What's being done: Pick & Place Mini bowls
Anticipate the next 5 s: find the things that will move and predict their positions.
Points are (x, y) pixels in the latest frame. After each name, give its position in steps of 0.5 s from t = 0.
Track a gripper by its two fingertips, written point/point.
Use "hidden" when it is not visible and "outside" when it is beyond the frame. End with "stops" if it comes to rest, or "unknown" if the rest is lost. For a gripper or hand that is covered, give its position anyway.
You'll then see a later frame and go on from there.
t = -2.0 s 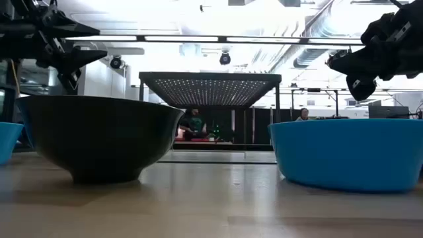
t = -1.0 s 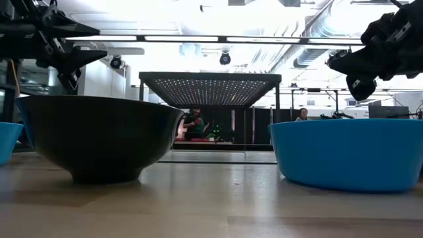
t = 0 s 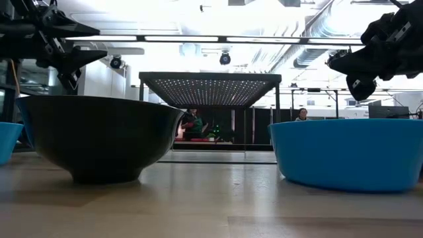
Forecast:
robot's right gripper: (330, 66)/(330, 66) (330, 66)/(330, 66) (330, 66)/(330, 66) (330, 66)/(330, 66) (330, 66)/(330, 66) (328, 66)/(328, 66) (333, 73)/(333, 73) (334, 81)/(334, 81) (343, 104)/(343, 104) (339, 117)/(349, 117) (335, 131)/(346, 131)

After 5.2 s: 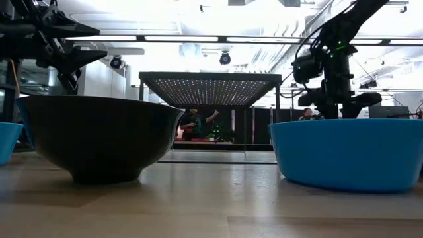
small black bowl: hidden hidden hidden hidden hidden hidden (299, 108) (286, 84) (268, 63) (246, 62) (223, 65)
robot's right gripper: (337, 135)/(348, 135) (333, 141)/(344, 141) (337, 141)/(340, 141) (337, 140)/(338, 140) (333, 134)/(333, 134) (330, 127)/(330, 127) (319, 107)/(319, 107) (301, 81)/(301, 81) (285, 64)/(285, 64) (260, 62)/(260, 62) (239, 71)/(239, 71)

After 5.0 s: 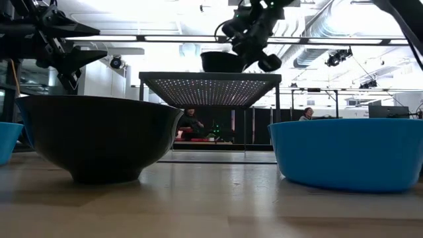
small black bowl: (223, 65) (213, 69) (214, 79) (212, 81) (211, 82) (211, 83) (211, 83) hidden hidden hidden hidden
robot's right gripper: (239, 71)/(239, 71) (227, 78)/(227, 78) (234, 83)/(234, 83) (234, 84)/(234, 84) (233, 88)/(233, 88) (232, 87)/(235, 89) (228, 86)/(232, 90) (224, 81)/(231, 87) (237, 70)/(244, 75) (264, 65)/(271, 68) (312, 77)/(319, 79)

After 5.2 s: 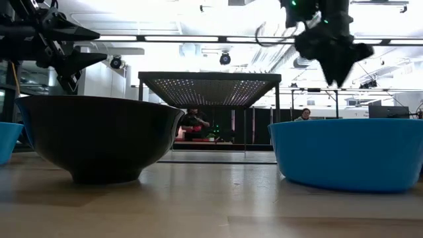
small blue bowl: hidden hidden hidden hidden hidden hidden hidden hidden hidden (337, 120) (321, 82)
robot's right gripper: (333, 87)/(341, 89) (357, 117)/(366, 118) (368, 129)/(379, 128) (367, 129)/(380, 128) (368, 134)/(381, 133) (365, 136)/(378, 135) (363, 149)/(377, 148) (365, 146)/(375, 146) (369, 145)/(370, 145) (362, 121)/(362, 121) (341, 82)/(341, 82)

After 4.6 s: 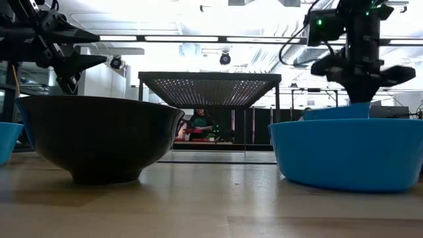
small blue bowl: (337, 120) (317, 72) (292, 52) (259, 52) (240, 55) (226, 59) (214, 61) (217, 63) stops
robot's right gripper: (359, 113)/(359, 113) (337, 75)/(338, 75) (311, 59)/(311, 59) (279, 58)/(279, 58) (257, 64)/(257, 64) (252, 66)/(252, 66) (240, 70)/(240, 70) (243, 71)/(243, 71) (242, 71)/(247, 73) (243, 66)/(248, 68) (270, 52)/(278, 55)

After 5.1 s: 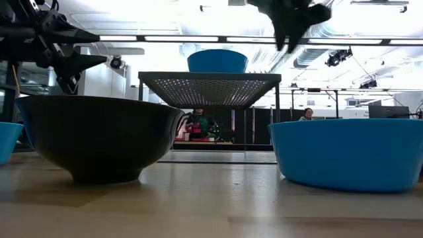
robot's right gripper: (283, 51)/(292, 53) (346, 63)/(359, 69) outside outside outside (422, 133)/outside (422, 137)/outside outside (422, 135)/(422, 135) (418, 128)/(418, 128) (403, 117)/(403, 117)

